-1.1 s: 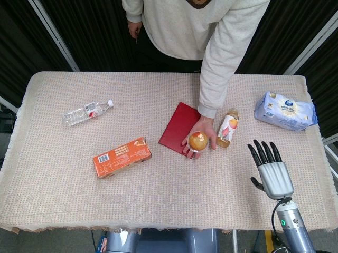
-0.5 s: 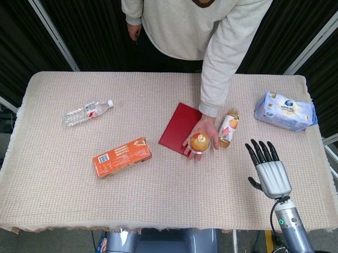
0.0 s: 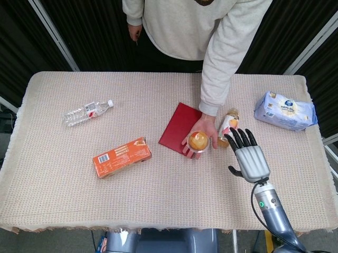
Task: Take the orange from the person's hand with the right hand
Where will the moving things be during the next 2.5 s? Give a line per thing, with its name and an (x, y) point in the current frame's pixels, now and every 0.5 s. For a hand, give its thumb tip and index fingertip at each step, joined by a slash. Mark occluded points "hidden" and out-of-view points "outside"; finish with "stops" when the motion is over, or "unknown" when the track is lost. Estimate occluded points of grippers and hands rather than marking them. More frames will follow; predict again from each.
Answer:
orange fruit jelly cup: (198, 141) (197, 140) (197, 140) (194, 138) (211, 144) (230, 165)
silver five-fingered robot hand: (230, 167)/(225, 135) (206, 159)/(202, 130) (197, 151)/(194, 126) (196, 147)/(193, 125) (214, 154)/(212, 132) (233, 174)/(231, 152)

